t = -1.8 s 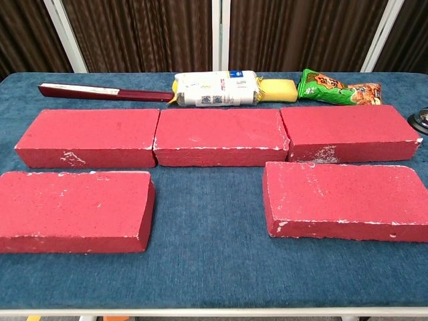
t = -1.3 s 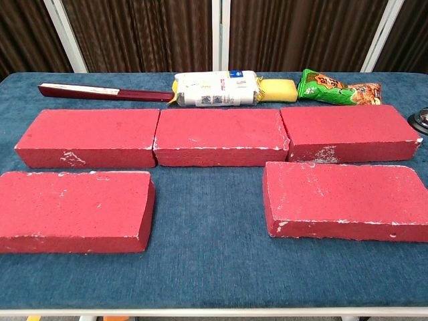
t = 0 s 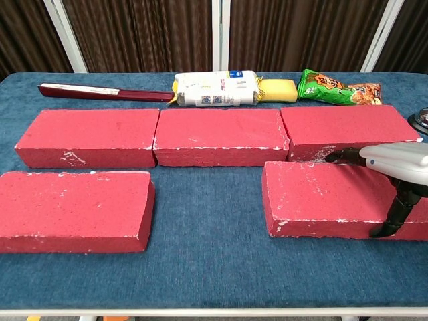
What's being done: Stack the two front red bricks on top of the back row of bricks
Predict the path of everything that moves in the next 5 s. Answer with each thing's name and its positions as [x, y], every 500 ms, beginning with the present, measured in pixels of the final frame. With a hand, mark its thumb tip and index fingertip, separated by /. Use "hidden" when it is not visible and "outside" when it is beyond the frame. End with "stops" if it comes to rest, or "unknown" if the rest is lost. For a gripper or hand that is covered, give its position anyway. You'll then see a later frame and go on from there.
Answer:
red brick: [351, 200] [348, 198] [352, 185] [351, 122] [322, 87] [293, 100] [288, 112] [284, 114] [282, 115] stops
right robot hand: [371, 235]/[326, 159] [362, 232]/[320, 156] [363, 220]/[323, 139] [368, 159]/[331, 68] [340, 115]/[302, 39] [307, 121]/[270, 63] [301, 132]/[265, 78] [298, 134]/[261, 80] [295, 135]/[260, 82] [294, 137]/[260, 84] [294, 139]/[260, 87]

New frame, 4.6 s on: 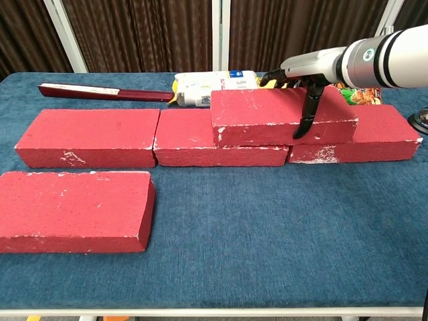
right robot hand: [294, 138]/[260, 85] [294, 139]/[260, 87] [296, 140]/[261, 89] [294, 141]/[259, 88] [322, 99]/[288, 29] [418, 80]/[427, 20] outside outside outside outside outside
left robot hand: outside outside outside outside outside outside [13, 242]/[68, 152] [29, 249]/[82, 167] [37, 251]/[90, 169] [44, 253]/[96, 172] [39, 247]/[91, 166]

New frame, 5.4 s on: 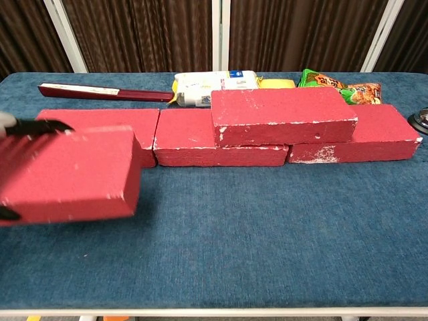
red brick: [45, 176] [68, 118] [97, 116] [114, 115] [125, 117] [130, 119] [136, 120] [139, 120] [141, 121] stops
left robot hand: [19, 217]/[74, 130] [55, 150]/[90, 78] [87, 143]/[123, 81] [105, 140]/[138, 83] [116, 140]/[146, 86] [122, 142]/[150, 88] [128, 142]/[156, 89] [130, 142]/[158, 90] [132, 143]/[160, 90] stops

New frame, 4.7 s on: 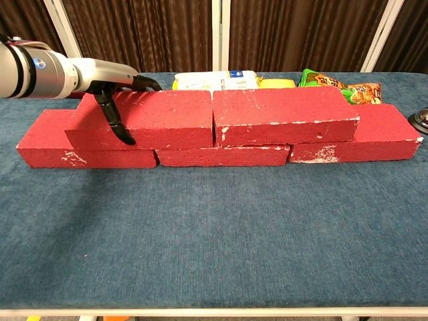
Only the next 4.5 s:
left robot hand: [134, 143]/[162, 91] [135, 144]/[163, 92] [136, 146]/[164, 92] [136, 144]/[165, 91] [135, 142]/[165, 90] [136, 140]/[167, 89] [135, 140]/[167, 88] [133, 133]/[166, 80] [107, 100]/[136, 45] [70, 57]/[90, 0]

